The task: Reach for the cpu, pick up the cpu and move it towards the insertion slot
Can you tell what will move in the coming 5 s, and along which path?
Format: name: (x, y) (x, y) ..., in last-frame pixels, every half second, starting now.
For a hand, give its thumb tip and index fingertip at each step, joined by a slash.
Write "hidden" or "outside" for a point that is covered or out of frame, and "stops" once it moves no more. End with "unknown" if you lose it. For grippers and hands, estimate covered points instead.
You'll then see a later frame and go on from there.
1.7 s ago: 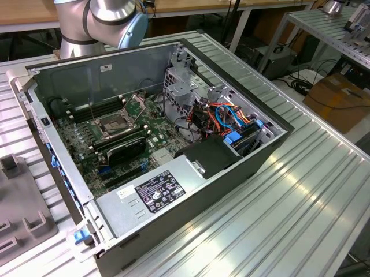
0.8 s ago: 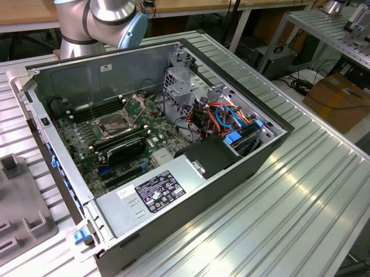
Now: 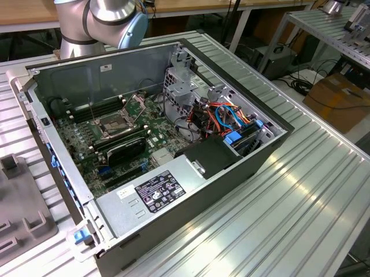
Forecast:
human hand: outside outside outside outside outside outside (280, 276)/(295, 275) (275, 276)/(292, 274) (271, 276)/(288, 274) stops

